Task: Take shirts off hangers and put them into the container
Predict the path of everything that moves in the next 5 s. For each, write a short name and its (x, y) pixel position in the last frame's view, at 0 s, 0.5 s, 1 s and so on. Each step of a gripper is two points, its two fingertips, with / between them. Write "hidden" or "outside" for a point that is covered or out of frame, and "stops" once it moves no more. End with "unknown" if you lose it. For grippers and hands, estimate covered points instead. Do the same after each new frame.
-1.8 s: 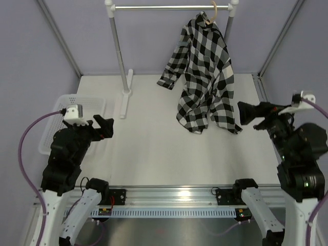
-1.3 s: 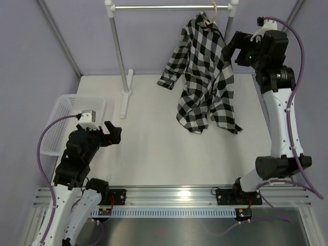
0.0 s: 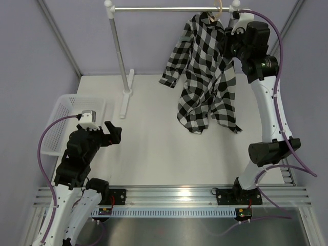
black and white checked shirt: (205, 75) (208, 94) (192, 113) (191, 116) (190, 117) (189, 117) (186, 118) (182, 119) (175, 126) (170, 132) (170, 134)
beige plastic hanger: (213, 30) (207, 58) (174, 100) (172, 104) (169, 104) (166, 104) (164, 104) (159, 104) stops
robot's left gripper: (103, 129)/(121, 128) (107, 129)/(124, 128) (135, 103)/(151, 107) (147, 98)/(165, 98) (134, 104)/(151, 100) (146, 102)/(158, 99) (148, 96)/(158, 94) (149, 94)/(153, 94) (150, 91)/(153, 91) (154, 90)/(155, 90) (155, 91)/(156, 91)
robot's right gripper: (217, 45)/(221, 44) (209, 74)/(212, 73) (179, 117)/(181, 116) (168, 123)/(170, 122) (168, 120)/(170, 119) (167, 118)/(168, 117) (165, 118)/(166, 117) (163, 120)/(164, 119) (164, 121)/(171, 117) (172, 121)/(183, 111) (157, 122)/(167, 112)

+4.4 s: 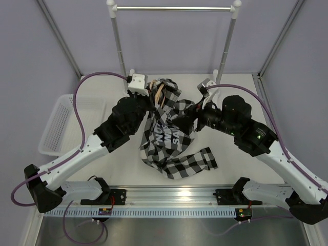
black and white checked shirt: (170, 132) (170, 133) (170, 136) (170, 138) (170, 139) (169, 139) (169, 140) (168, 141) (168, 141) (168, 141) (171, 137)
beige plastic hanger: (159, 101) (159, 103) (160, 104) (162, 105) (161, 107) (160, 108) (160, 109) (160, 111) (159, 111) (160, 112) (165, 108)
robot's left gripper: (154, 89)/(155, 90) (155, 91)/(156, 91) (154, 90)/(155, 91) (162, 87)/(162, 87) (161, 82)/(162, 82) (156, 85)/(157, 85) (157, 87)/(157, 87) (158, 89)/(158, 89) (157, 88)/(157, 88) (157, 89)/(158, 90) (158, 92)/(158, 92)
robot's right gripper: (173, 120)/(184, 111) (158, 122)/(168, 112) (158, 120)/(158, 120) (155, 129)/(155, 129) (148, 145)/(149, 142) (165, 130)/(174, 118) (161, 112)/(172, 107) (160, 104)/(168, 104) (160, 106)/(166, 108) (159, 104)/(163, 106) (163, 101)/(163, 101)

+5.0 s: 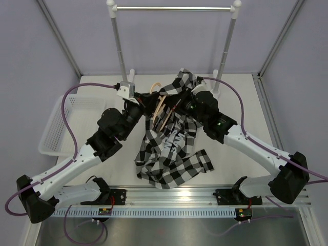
black and white checked shirt: (172, 136) (177, 132) (181, 127) (186, 123) (186, 123) (185, 124) (185, 124) (187, 124) (188, 125) (188, 128) (189, 130)
beige plastic hanger: (165, 108) (171, 105) (177, 102) (182, 99) (182, 99) (183, 99) (184, 99) (184, 100) (183, 103) (182, 109) (182, 114)
robot's left gripper: (157, 92)/(159, 92) (142, 96)/(160, 99) (149, 113)/(162, 113) (153, 118)/(167, 118) (158, 119)/(164, 119) (156, 117)/(156, 117) (147, 125)/(147, 125) (154, 129)/(154, 129) (154, 127)/(154, 127) (154, 129)/(156, 129) (134, 120)/(152, 122)
robot's right gripper: (164, 100)/(164, 100) (174, 99)/(174, 99) (184, 91)/(184, 91) (185, 89)/(185, 89) (185, 88)/(185, 88) (187, 88)/(187, 88) (193, 87)/(194, 87) (192, 86)/(192, 86) (193, 85)/(194, 85) (193, 85)/(193, 85) (187, 102)/(188, 102)

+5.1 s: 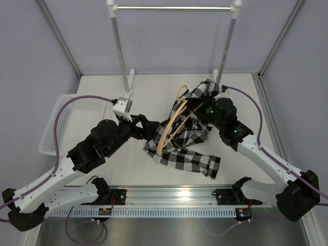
beige plastic hanger: (181, 115) (181, 115) (181, 114) (181, 115) (177, 117) (172, 118) (165, 116) (157, 116) (146, 104) (151, 63) (155, 27)
robot's left gripper: (142, 118)/(159, 123) (163, 123)/(176, 130) (165, 129)/(175, 134) (168, 132)/(171, 133) (162, 129)/(165, 130) (153, 127)/(156, 128) (147, 126)/(150, 127) (137, 128)/(139, 129) (122, 119)/(125, 120) (135, 75)/(138, 75) (136, 48)/(140, 49)
robot's right gripper: (186, 102)/(186, 102) (185, 102)/(185, 102) (185, 100)/(185, 101) (185, 101)/(185, 101) (187, 107)/(190, 109) (190, 112)/(199, 111) (191, 111)/(203, 112) (208, 102)/(208, 102) (215, 113)/(215, 113) (195, 129)/(210, 131) (194, 133)/(209, 133)

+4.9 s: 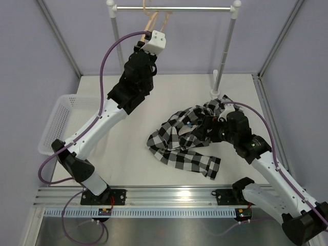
black and white checked shirt: (192, 135) (192, 135) (192, 135) (192, 135) (192, 135) (192, 135) (193, 135) (194, 134) (179, 135) (161, 135) (127, 133)
beige plastic hanger: (155, 27) (153, 30) (152, 32) (150, 35) (150, 36) (150, 37) (150, 37) stops
robot's left gripper: (136, 49)/(139, 50) (139, 45)/(142, 47) (142, 53)/(144, 54) (127, 47)/(149, 55) (143, 71)/(166, 81) (181, 120)/(196, 132) (182, 125)/(195, 135) (183, 132)/(191, 136) (169, 135)/(169, 135) (138, 121)/(139, 121) (106, 120)/(106, 120)
robot's right gripper: (194, 133)/(209, 132) (194, 137)/(209, 136) (195, 139)/(209, 138) (195, 139)/(210, 138) (205, 133)/(221, 133) (217, 135)/(234, 136) (217, 136)/(234, 138) (217, 137)/(234, 138) (217, 137)/(234, 138) (216, 136)/(233, 137) (215, 130)/(232, 131)

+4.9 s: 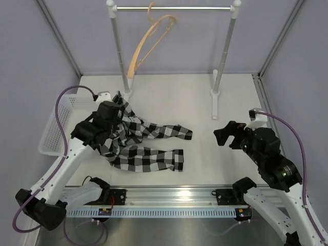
black and white checked shirt: (133, 138) (89, 104) (54, 98) (43, 100) (70, 115) (75, 122) (77, 127) (79, 128) stops
robot's left gripper: (109, 123)/(110, 123) (61, 79)/(61, 79) (7, 45)/(8, 45) (33, 75)/(33, 75) (59, 96)/(59, 96) (67, 113)/(67, 113) (72, 128)/(72, 128) (69, 137)/(76, 128) (61, 112)/(74, 100) (70, 108)/(80, 100) (79, 124)/(87, 115)
robot's right gripper: (215, 131)/(232, 132) (213, 128)/(230, 128) (207, 128)/(224, 127) (205, 129)/(221, 128) (205, 131)/(221, 130) (205, 132)/(221, 131) (205, 132)/(221, 131) stops

